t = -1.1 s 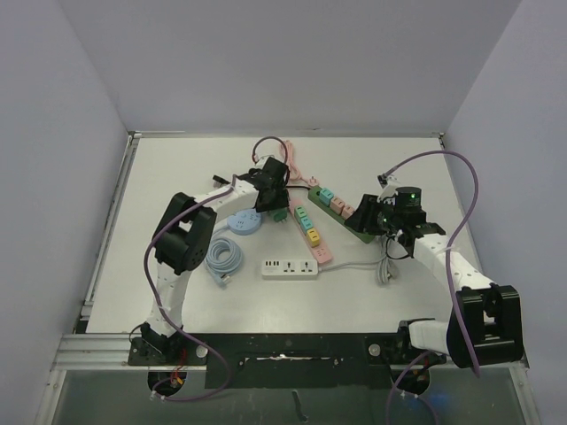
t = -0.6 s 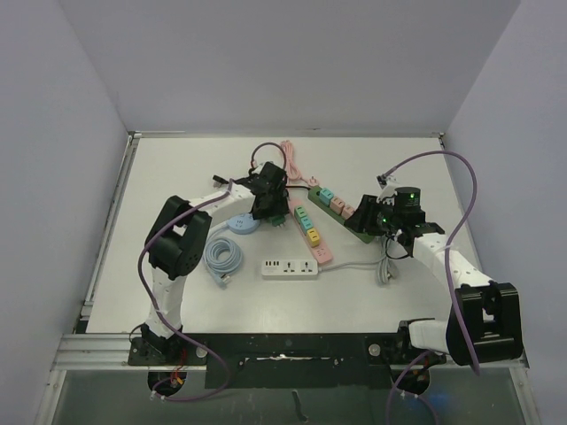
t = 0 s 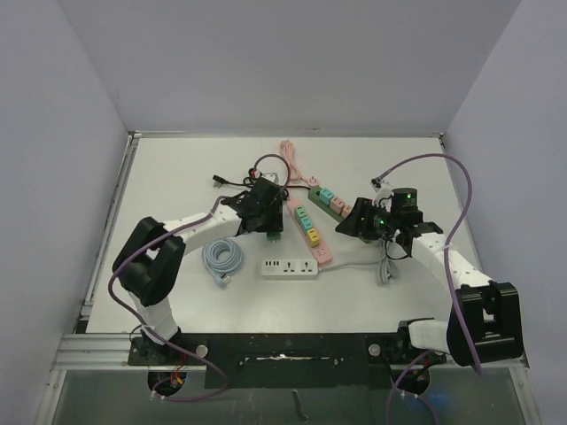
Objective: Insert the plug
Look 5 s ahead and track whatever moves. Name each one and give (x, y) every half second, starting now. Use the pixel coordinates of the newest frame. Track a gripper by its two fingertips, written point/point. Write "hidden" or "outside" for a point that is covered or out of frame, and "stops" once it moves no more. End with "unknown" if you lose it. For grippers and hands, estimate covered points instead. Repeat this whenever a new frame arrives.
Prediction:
green plug adapter: (274, 234) hidden hidden hidden hidden hidden (328, 255) hidden hidden hidden hidden
robot's left gripper: (272, 227)/(282, 227) (296, 244)/(304, 249) (320, 255)/(325, 265) (325, 258)/(329, 268) (326, 261)/(329, 271) (319, 251)/(328, 270) (266, 239)/(285, 248) (223, 227)/(244, 229) (220, 229)/(241, 230) stops
robot's right gripper: (336, 229)/(345, 231) (317, 240)/(327, 242) (318, 245)/(329, 246) (317, 259)/(326, 259) (316, 267)/(324, 267) (314, 266)/(319, 266) (321, 252)/(327, 250) (317, 251)/(323, 249) (317, 249)/(323, 247) (314, 250)/(320, 247) (311, 255)/(325, 250)

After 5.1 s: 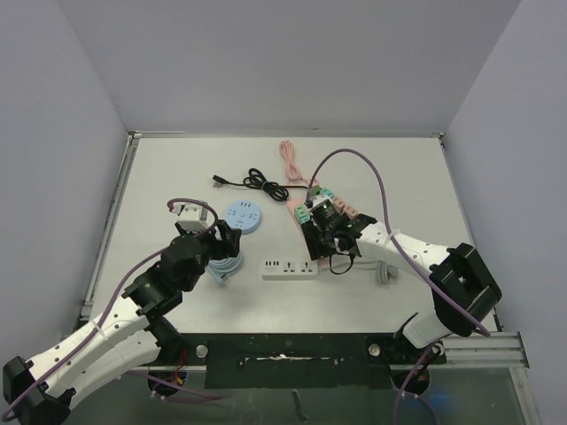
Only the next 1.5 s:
robot's right gripper: (311, 253)/(324, 249) (316, 252)/(322, 251) (315, 254)/(322, 252) (321, 219)/(350, 219)

